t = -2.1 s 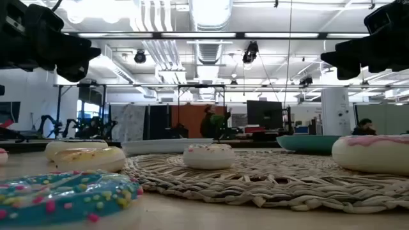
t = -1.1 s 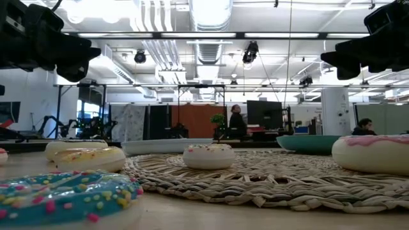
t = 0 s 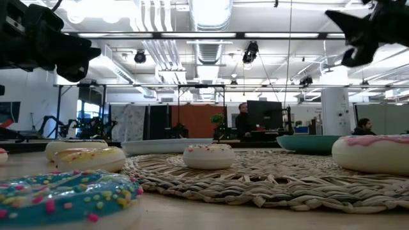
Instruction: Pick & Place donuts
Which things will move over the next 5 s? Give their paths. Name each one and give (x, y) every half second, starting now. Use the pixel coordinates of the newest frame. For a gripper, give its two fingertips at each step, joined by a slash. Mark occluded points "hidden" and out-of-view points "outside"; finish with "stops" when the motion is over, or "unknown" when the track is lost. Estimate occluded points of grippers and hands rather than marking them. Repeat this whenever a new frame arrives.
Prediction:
plain cream donut: hidden hidden hidden hidden hidden hidden hidden hidden (396, 83) (322, 49) (283, 42)
robot's left gripper: (97, 56)/(91, 51) (97, 56)/(91, 51) (97, 56)/(91, 51) (97, 56)/(91, 51) (97, 56)/(91, 51) (97, 56)/(91, 51) (97, 56)/(91, 51) (97, 58)/(91, 53) (97, 61)/(91, 56) (102, 26)/(97, 16) (117, 70)/(118, 61)
robot's right gripper: outside/(325, 14) outside outside outside outside outside outside outside (401, 81)/(401, 82) (310, 42)/(310, 44) (273, 36)/(274, 38)

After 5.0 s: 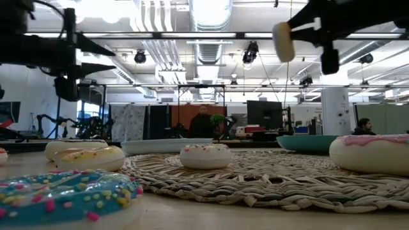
plain cream donut: (283, 42) (277, 46) (271, 50) (269, 50) (269, 48) (276, 63) (296, 102) (305, 126) (303, 134) (302, 137) (302, 137)
robot's left gripper: (117, 70)/(118, 61) (189, 57)/(194, 52) (241, 22)/(247, 19) (250, 40)/(259, 37) (256, 43)/(269, 38) (265, 47)/(268, 46) (283, 96)/(283, 97) (296, 126)/(297, 129) (292, 113)/(293, 122) (248, 88)/(246, 90) (187, 82)/(186, 84)
robot's right gripper: (273, 36)/(274, 38) (253, 43)/(253, 45) (262, 44)/(262, 46) (263, 40)/(264, 46) (261, 39)/(263, 45) (266, 35)/(270, 47) (313, 23)/(325, 44) (314, 23)/(327, 43) (317, 24)/(329, 44) (353, 48)/(356, 71) (391, 103)/(377, 116)

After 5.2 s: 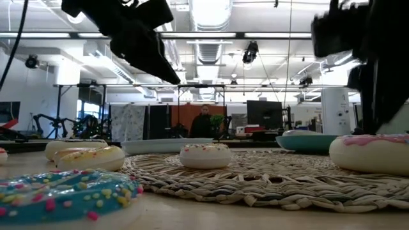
pink frosted donut: (376, 154) (364, 145) (351, 135) (339, 126) (340, 132) (341, 139) stops
white donut with chocolate drizzle: (77, 151) (77, 151) (77, 151) (77, 151) (77, 151) (77, 151) (77, 151) (77, 151) (149, 104) (272, 89) (341, 97)
robot's left gripper: (179, 79)/(178, 80) (176, 79)/(175, 81) (178, 76)/(180, 77) (181, 73)/(183, 73) (180, 73)/(183, 73) (162, 85)/(158, 84) (89, 105)/(77, 107) (78, 150)/(68, 156) (143, 84)/(143, 84) (276, 90)/(276, 90) (344, 100)/(344, 100)
robot's right gripper: (380, 126)/(369, 134) (380, 159)/(376, 161) (336, 90)/(337, 90) (339, 125)/(345, 125) (334, 126)/(345, 125) (306, 87)/(310, 90) (292, 83)/(290, 86) (291, 83)/(289, 85) (301, 47)/(304, 52) (328, 41)/(332, 47) (352, 42)/(356, 48)

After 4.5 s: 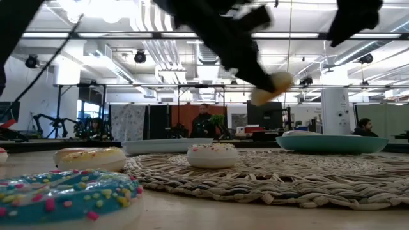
plain cream donut: (302, 137) (302, 137) (295, 137) (268, 137) (261, 138) (259, 139) stops
white donut with chocolate drizzle: (272, 89) (341, 97) (331, 126) (304, 122) (295, 121) (297, 102) (291, 109) (290, 115) (289, 120) (286, 128) (283, 131)
small red frosted donut: (79, 159) (79, 159) (79, 159) (61, 160) stops
teal plate: (332, 144) (332, 144) (326, 144) (291, 143) (285, 143) (282, 144) stops
small white sprinkled donut: (213, 156) (213, 156) (212, 156) (194, 156) stops
robot's left gripper: (276, 90)/(276, 90) (344, 100)/(344, 100) (323, 139)/(326, 142) (302, 126)/(305, 129) (294, 120)/(296, 123) (299, 100)/(303, 102) (294, 103)/(298, 106) (293, 113)/(297, 115) (293, 111)/(297, 113) (282, 108)/(286, 109) (255, 100)/(258, 101)
robot's right gripper: (328, 41)/(332, 47) (352, 42)/(356, 48) (353, 45)/(357, 50) (346, 48)/(351, 54) (346, 58)/(353, 66) (352, 50)/(359, 59) (322, 74)/(324, 79) (299, 83)/(300, 87) (289, 95)/(291, 99) (299, 114)/(301, 118) (292, 92)/(294, 96)

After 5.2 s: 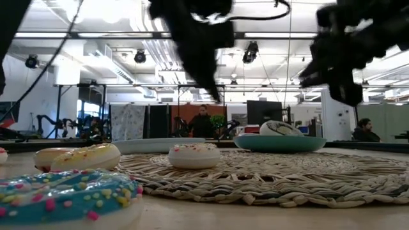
small red frosted donut: (1, 157) (1, 157) (1, 157) (1, 157) (2, 157) (21, 144) (118, 104) (142, 106) (144, 120) hidden hidden
robot's left gripper: (216, 100)/(215, 99) (116, 94)/(107, 91) (13, 112)/outside outside outside (24, 153)/(24, 153) (129, 94)/(129, 94) (151, 138)/(151, 138) (145, 123)/(145, 123) (149, 124)/(149, 124) (130, 104)/(125, 100)
robot's right gripper: (299, 80)/(300, 85) (300, 67)/(295, 78) (280, 73)/(274, 81) (287, 77)/(282, 83) (287, 78)/(282, 84) (285, 59)/(284, 67) (293, 42)/(295, 51) (294, 46)/(297, 56) (298, 53)/(300, 62) (294, 49)/(297, 59) (292, 47)/(295, 57)

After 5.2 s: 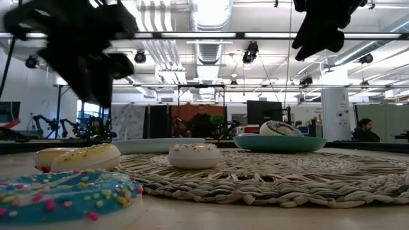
small red frosted donut: (61, 160) (61, 160) (58, 159) (96, 122) (162, 63) (179, 57) (180, 56) (183, 58) (182, 88) (176, 128) (178, 137)
robot's left gripper: (108, 105)/(92, 102) (63, 130)/(28, 137) (50, 169)/(34, 174) (106, 90)/(106, 90) (164, 55)/(164, 55) (181, 52)/(181, 52) (181, 47)/(181, 47) (181, 61)/(181, 58) (150, 64)/(154, 60) (132, 35)/(136, 28) (124, 43)/(127, 38)
robot's right gripper: (293, 49)/(296, 59) (297, 57)/(299, 66) (299, 61)/(302, 70) (295, 55)/(297, 66) (250, 41)/(246, 51) (204, 40)/(199, 44) (190, 46)/(186, 49) (187, 59)/(186, 61) (188, 86)/(188, 86) (175, 132)/(175, 132) (181, 135)/(188, 139)

